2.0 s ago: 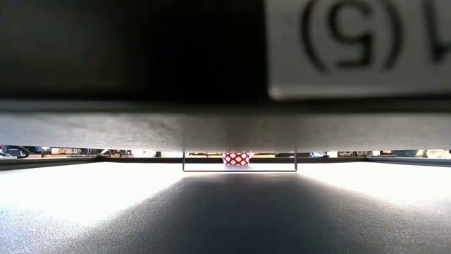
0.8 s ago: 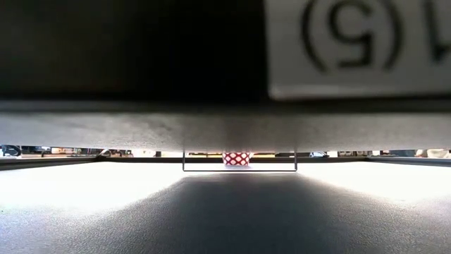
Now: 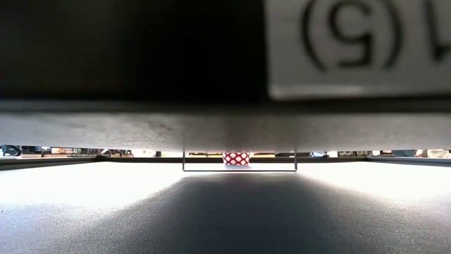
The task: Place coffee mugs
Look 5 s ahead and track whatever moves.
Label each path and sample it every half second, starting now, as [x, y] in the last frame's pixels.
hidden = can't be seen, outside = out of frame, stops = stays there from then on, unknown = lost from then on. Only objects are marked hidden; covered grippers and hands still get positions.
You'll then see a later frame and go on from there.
red and white patterned mug: [236, 151] [236, 151] [237, 151] [237, 150] [245, 150] [259, 150] [272, 150] stops

